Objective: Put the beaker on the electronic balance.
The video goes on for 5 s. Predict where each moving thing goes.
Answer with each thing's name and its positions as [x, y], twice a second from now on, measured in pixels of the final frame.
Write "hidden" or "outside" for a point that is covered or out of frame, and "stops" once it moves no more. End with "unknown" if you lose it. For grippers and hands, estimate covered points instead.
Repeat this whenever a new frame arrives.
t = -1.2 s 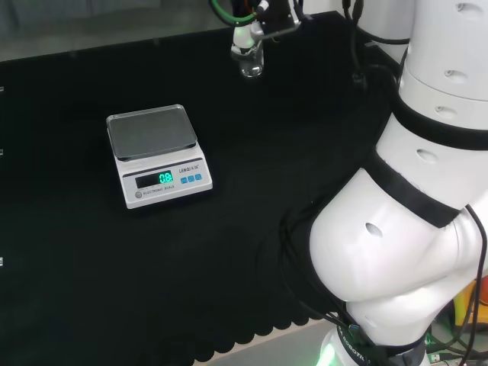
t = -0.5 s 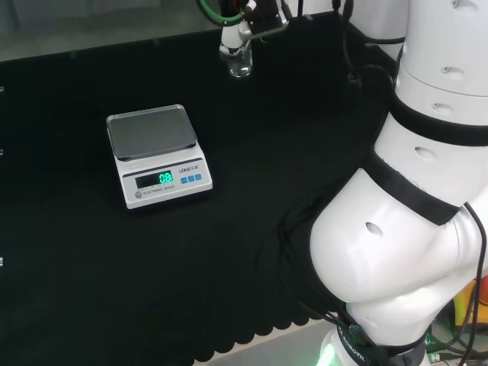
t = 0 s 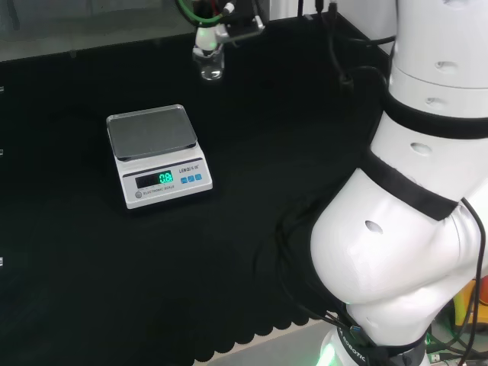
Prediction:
clear glass beaker: [211, 63] [190, 78] [168, 94] [146, 109] [145, 114] [149, 117] [152, 117] [151, 117] [149, 117] stops
robot's hand: [203, 48] [168, 59] [146, 78] [138, 97] [136, 101] [137, 107] [140, 111] [140, 109] [135, 107] [134, 113] [133, 108]

